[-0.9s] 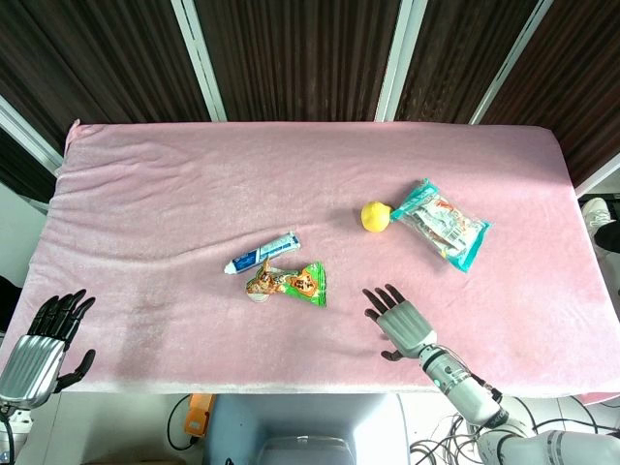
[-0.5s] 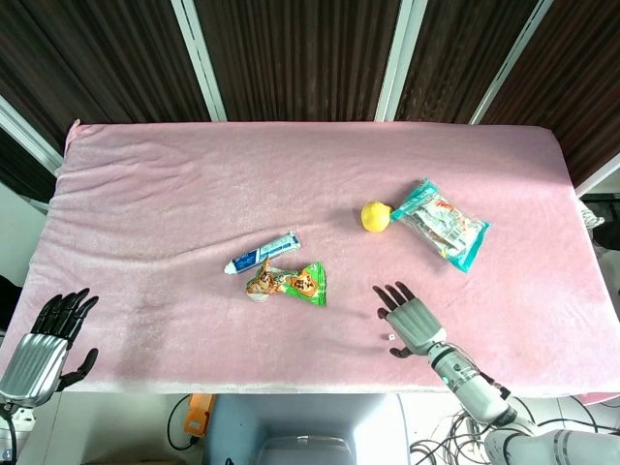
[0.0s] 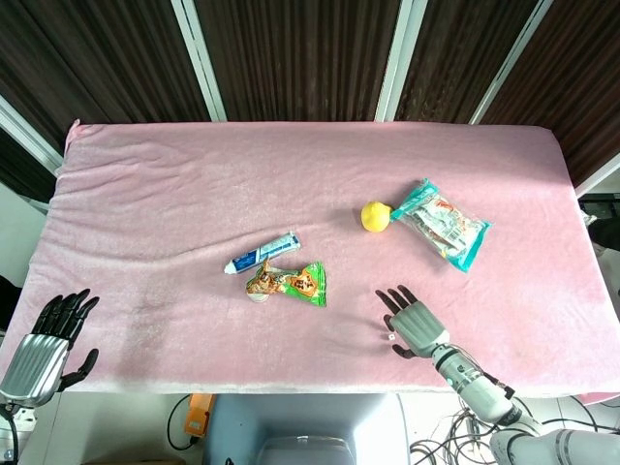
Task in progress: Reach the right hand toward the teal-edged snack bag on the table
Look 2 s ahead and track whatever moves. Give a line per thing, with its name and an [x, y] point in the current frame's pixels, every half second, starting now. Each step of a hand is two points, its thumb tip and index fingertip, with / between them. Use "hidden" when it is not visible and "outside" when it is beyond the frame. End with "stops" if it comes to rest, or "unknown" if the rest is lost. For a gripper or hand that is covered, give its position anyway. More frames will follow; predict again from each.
small white die: [391, 337] [391, 338] [391, 337] [367, 308] [338, 285]
right robot hand: [393, 347]/[391, 330] [389, 344]/[390, 334] [388, 342]/[391, 333] [397, 301]/[388, 253] [456, 327]/[461, 261]

